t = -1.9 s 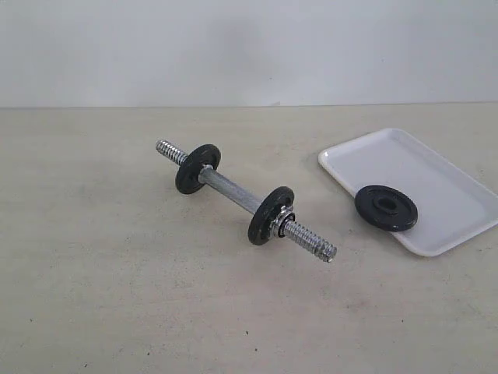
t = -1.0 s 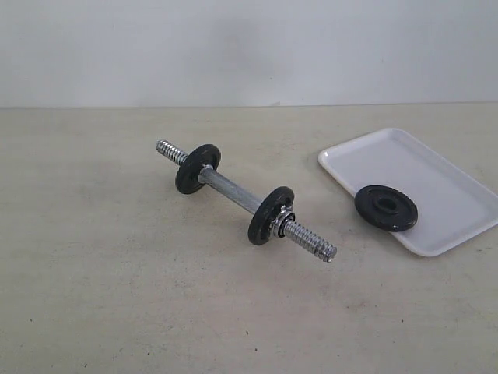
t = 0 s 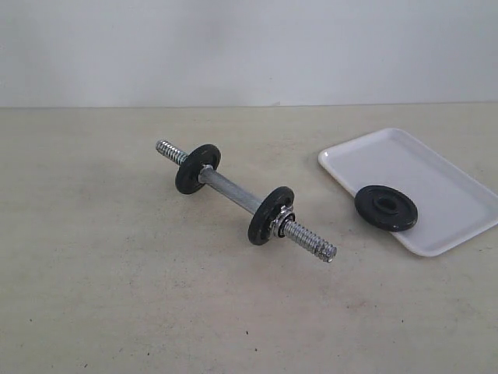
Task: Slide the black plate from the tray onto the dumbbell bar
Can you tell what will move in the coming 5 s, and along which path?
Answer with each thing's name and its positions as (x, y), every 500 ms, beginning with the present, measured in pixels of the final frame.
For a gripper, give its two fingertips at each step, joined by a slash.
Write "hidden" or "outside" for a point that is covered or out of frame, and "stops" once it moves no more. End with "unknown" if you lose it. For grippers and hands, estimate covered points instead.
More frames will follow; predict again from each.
chrome dumbbell with black plates: (237, 197) (237, 197) (237, 197) (237, 197) (237, 197) (237, 197) (237, 197) (237, 197) (241, 194) (257, 186) (281, 175)
robot's left gripper: outside outside (118, 57)/(119, 58) (133, 43)/(133, 43) (121, 48)/(123, 48) (187, 159)/(189, 159) (222, 175)/(224, 172) (218, 198)/(242, 162) (206, 189)/(229, 154) (234, 196)/(261, 165) (261, 170)/(284, 141)
robot's right gripper: outside outside (437, 126)/(437, 126) (408, 84)/(408, 84) (413, 65)/(413, 65) (381, 178)/(381, 178) (374, 203)/(374, 203) (374, 203)/(374, 203) (372, 195)/(372, 195) (372, 194)/(372, 194) (372, 189)/(372, 189)

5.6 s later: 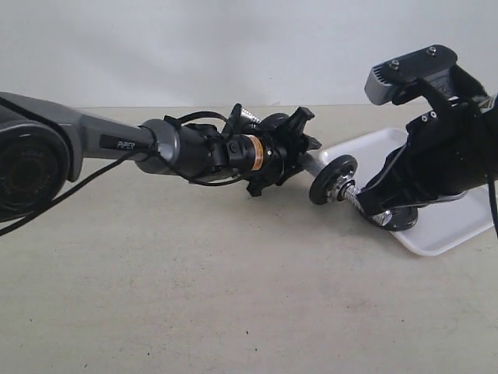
chrome dumbbell with black plates: (309, 161) (314, 159) (292, 166) (236, 171) (240, 181) (227, 171) (200, 179) (174, 183) (144, 185) (110, 191) (70, 201)
robot's left gripper: (307, 163)/(322, 142) (316, 154)/(325, 142) (299, 158)/(311, 151) (250, 165)/(263, 162) (256, 173)/(268, 171) (238, 155)/(251, 153) (212, 166)/(226, 165) (180, 167)/(194, 171) (149, 169)/(165, 172) (118, 173)/(136, 175) (69, 180)/(88, 185)
robot's right gripper: (371, 186)/(371, 186) (372, 190)/(372, 190) (373, 191)/(373, 191) (373, 194)/(373, 194) (374, 201)/(374, 201) (375, 203)/(375, 203) stops

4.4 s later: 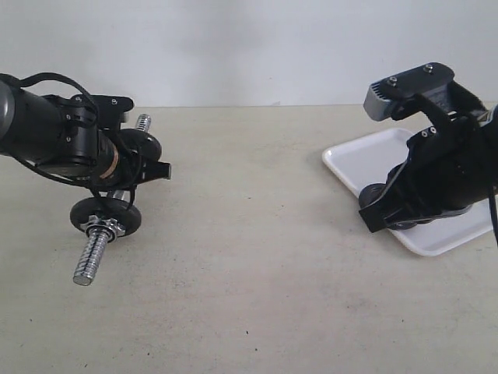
chrome dumbbell with black plates: (119, 189) (72, 199) (61, 208) (62, 226) (106, 234) (124, 236) (142, 238) stops
robot's left gripper: (121, 173)/(138, 174) (75, 178)/(93, 184) (60, 189)/(79, 196) (68, 213)/(85, 222) (120, 223)/(133, 234) (155, 227)/(167, 238) (158, 228)/(169, 239) (160, 227)/(171, 238) (157, 215)/(179, 235) (155, 234)/(176, 253) (161, 243)/(171, 252)

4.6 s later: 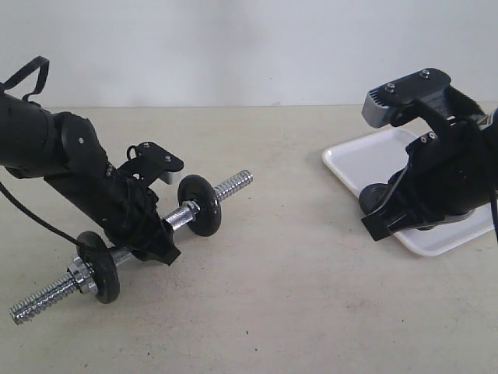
chrome dumbbell with black plates: (146, 238) (144, 240) (142, 242) (141, 244) (145, 250) (148, 241) (149, 236) (149, 236) (149, 236) (149, 236) (147, 231)
robot's left gripper: (156, 238)/(175, 255) (161, 243)/(171, 252) (157, 237)/(168, 246) (157, 238)/(168, 247) (163, 247)/(174, 255) (164, 227)/(176, 235) (164, 227)/(176, 235) (164, 227)/(176, 235) (164, 227)/(176, 235) (164, 227)/(176, 235) (163, 217)/(175, 225)
robot's right gripper: (374, 211)/(374, 211) (374, 211)/(374, 211) (379, 210)/(379, 210) (380, 209)/(380, 209) (385, 187)/(385, 187) (396, 198)/(396, 198) (411, 152)/(411, 152) (431, 170)/(431, 170) (421, 213)/(421, 213) (388, 238)/(388, 238) (382, 239)/(382, 239)

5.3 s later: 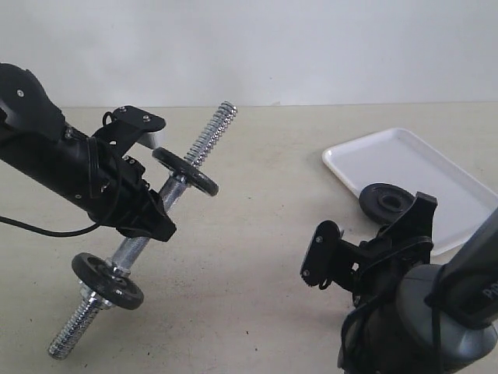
robot's left gripper: (163, 218)/(175, 227) (163, 218)/(175, 227) (163, 218)/(175, 227) (163, 218)/(175, 227) (163, 218)/(175, 226) (163, 218)/(175, 226) (163, 218)/(175, 226) (162, 208)/(174, 217) stops
robot's right gripper: (392, 236)/(397, 225) (385, 251)/(397, 224) (363, 251)/(383, 209) (367, 249)/(387, 207) (385, 248)/(409, 207) (363, 237)/(386, 196) (358, 236)/(377, 194) (368, 234)/(388, 193) (361, 229)/(381, 188) (363, 225)/(383, 185) (365, 224)/(386, 184)

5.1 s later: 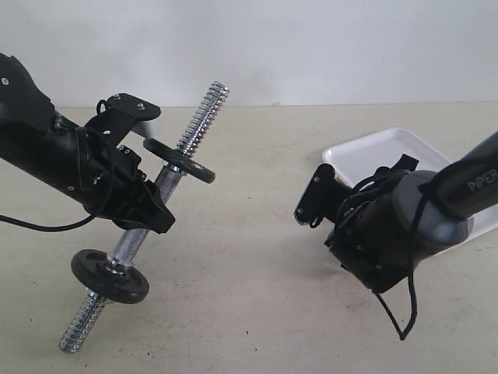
chrome dumbbell with black plates: (145, 218) (145, 218) (145, 218) (145, 218) (144, 220) (144, 220) (144, 220) (144, 220) (144, 221) (143, 222) (133, 227)
black weight plate: hidden hidden hidden hidden hidden hidden hidden (412, 193) (418, 194) (432, 199) (418, 178)
robot's left gripper: (162, 209)/(174, 217) (162, 209)/(174, 217) (162, 209)/(174, 217) (162, 209)/(174, 218) (162, 210)/(174, 218) (162, 210)/(174, 218) (162, 210)/(174, 218) (162, 210)/(174, 218) (162, 210)/(174, 218) (161, 212)/(173, 221) (150, 218)/(160, 228)
robot's right gripper: (367, 223)/(388, 184) (365, 220)/(384, 185) (365, 220)/(384, 185) (369, 220)/(389, 185) (369, 213)/(374, 205) (369, 213)/(374, 205) (369, 202)/(374, 194) (390, 180)/(396, 174) (404, 172)/(412, 167) (417, 179)/(424, 174) (406, 158)/(413, 153)

